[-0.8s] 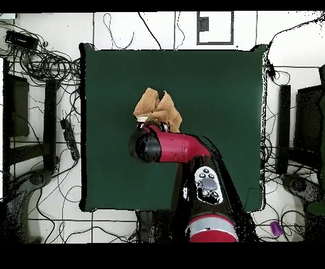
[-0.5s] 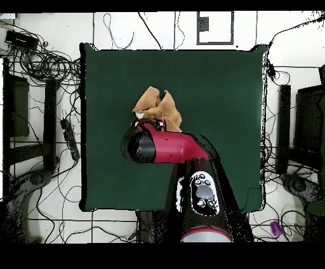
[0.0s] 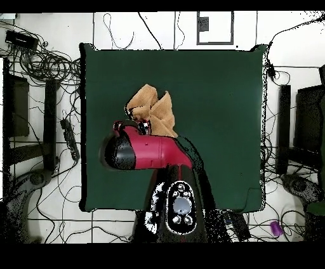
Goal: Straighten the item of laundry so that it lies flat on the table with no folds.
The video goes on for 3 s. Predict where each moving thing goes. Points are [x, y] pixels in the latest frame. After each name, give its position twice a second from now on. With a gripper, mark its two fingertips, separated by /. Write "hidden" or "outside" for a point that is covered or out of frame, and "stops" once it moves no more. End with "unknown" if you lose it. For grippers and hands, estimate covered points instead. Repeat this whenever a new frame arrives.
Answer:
tan towel: [151, 112] [140, 121] [134, 128] [128, 134] [119, 141] [110, 148] [100, 160]
gripper: [138, 118]/[138, 118] [124, 123]/[124, 123] [120, 130]/[120, 130] [113, 140]/[113, 140] [105, 150]/[105, 150] [93, 157]/[93, 157] [83, 171]/[83, 171]

